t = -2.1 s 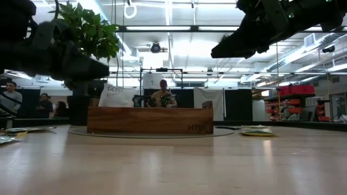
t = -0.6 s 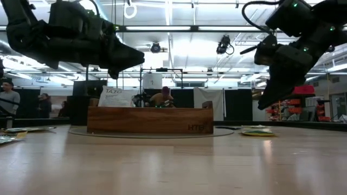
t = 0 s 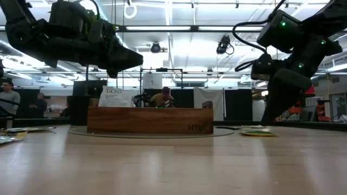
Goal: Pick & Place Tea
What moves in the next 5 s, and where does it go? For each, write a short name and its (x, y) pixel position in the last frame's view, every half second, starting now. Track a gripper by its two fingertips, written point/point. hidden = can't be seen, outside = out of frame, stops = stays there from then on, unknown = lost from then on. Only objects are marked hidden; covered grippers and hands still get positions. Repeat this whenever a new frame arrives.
yellow-green tea packet: (258, 133) (260, 133) (262, 132) (261, 132) (259, 131) (258, 128) (256, 122) (242, 94) (215, 66) (196, 68) (189, 80)
robot's left gripper: (143, 62)/(143, 58) (143, 64)/(143, 60) (143, 64)/(143, 60) (143, 64)/(143, 60) (143, 64)/(143, 60) (143, 64)/(143, 60) (143, 63)/(143, 59) (143, 56)/(142, 51) stops
robot's right gripper: (263, 124)/(262, 126) (267, 137)/(265, 136) (270, 138)/(267, 137) (263, 125)/(261, 124) (261, 134)/(258, 132) (264, 139)/(263, 138) (259, 125)/(259, 125) (247, 92)/(247, 92) (218, 57)/(218, 57) (199, 63)/(199, 63) (188, 77)/(188, 77)

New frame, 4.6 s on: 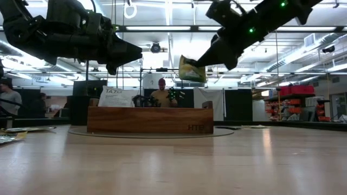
yellow-green tea packet: (192, 70) (188, 82) (186, 92) (186, 96) (187, 105) (187, 116) stops
robot's right gripper: (196, 64)/(196, 64) (189, 79)/(189, 79) (191, 88)/(191, 88) (189, 91)/(189, 91) (189, 93)/(190, 92) (188, 94)/(191, 89) (189, 90)/(192, 84) (206, 65)/(210, 63) (224, 55)/(228, 56) (238, 52)/(241, 57) (248, 59)/(251, 65)

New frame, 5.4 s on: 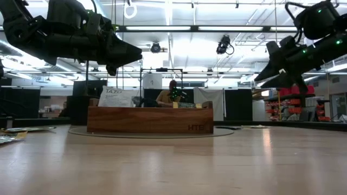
yellow-green tea packet: (255, 127) (255, 127) (255, 127) (255, 127) (255, 127) (253, 127) (250, 126) (249, 123) (249, 121) (250, 118) (251, 115)
robot's right gripper: (254, 80)/(260, 86) (264, 98)/(274, 106) (269, 109)/(283, 118) (266, 115)/(281, 124) (262, 119)/(276, 128) (258, 125)/(270, 131) (264, 129)/(266, 130) (264, 126)/(264, 126) (260, 113)/(260, 113) (254, 99)/(254, 99) (256, 101)/(256, 101)

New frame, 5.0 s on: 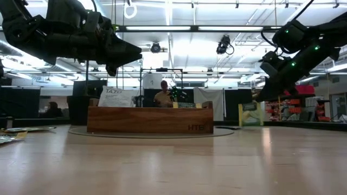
yellow-green tea packet: (251, 115) (251, 115) (249, 116) (249, 117) (248, 119) (237, 97) (218, 72) (199, 68) (191, 80) (189, 96) (187, 107)
robot's right gripper: (256, 101)/(256, 101) (255, 101)/(255, 101) (254, 99)/(254, 99) (256, 102)/(256, 102) (251, 107)/(251, 107) (242, 87)/(242, 87) (227, 56)/(227, 56) (204, 55)/(204, 55) (194, 66)/(194, 66) (194, 81)/(194, 81) (191, 93)/(191, 93)

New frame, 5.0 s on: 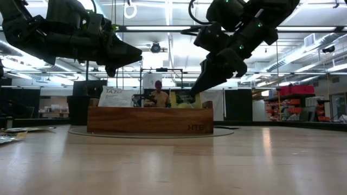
yellow-green tea packet: (187, 107) (188, 112) (187, 114) stops
yellow-green tea packet: (4, 139) (4, 139) (4, 139) (4, 139) (4, 139) (4, 139) (4, 139) (4, 139) (6, 139) (7, 138) (14, 133)
robot's left gripper: (142, 58)/(142, 53) (142, 59)/(142, 54) (142, 60)/(142, 55) (139, 63)/(137, 57) (140, 66)/(138, 60) (101, 67)/(95, 57) (43, 88)/(32, 79) (32, 115)/(15, 111) (25, 140)/(1, 141) (19, 141)/(7, 142) (27, 132)/(27, 131)
robot's right gripper: (191, 93)/(191, 93) (194, 96)/(194, 96) (193, 95)/(192, 94) (187, 81)/(186, 81) (193, 69)/(191, 71) (207, 72)/(204, 74) (210, 64)/(205, 67) stops

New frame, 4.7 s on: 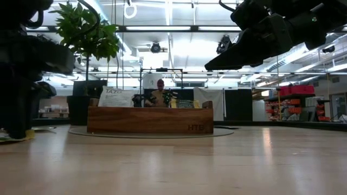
yellow-green tea packet: (8, 138) (17, 129) (81, 108) (102, 98) (124, 89) (145, 79) (146, 80) (146, 80) (148, 81) (156, 81) (166, 81)
robot's left gripper: (17, 142)/(11, 142) (40, 118)/(40, 118) (87, 80)/(87, 80) (127, 60)/(127, 60) (143, 61)/(143, 61) (142, 61)/(142, 61) (143, 62)/(143, 62) (144, 62)/(144, 62) (145, 60)/(145, 60) (146, 57)/(146, 57) (164, 23)/(163, 22)
robot's right gripper: (210, 64)/(206, 67) (211, 65)/(206, 68) (211, 62)/(206, 67) (204, 43)/(199, 51) (182, 40)/(181, 46) (158, 48)/(158, 54) (148, 54)/(149, 61) (149, 57)/(150, 63) (149, 64)/(149, 66) (150, 66)/(150, 66) (163, 72)/(163, 72)

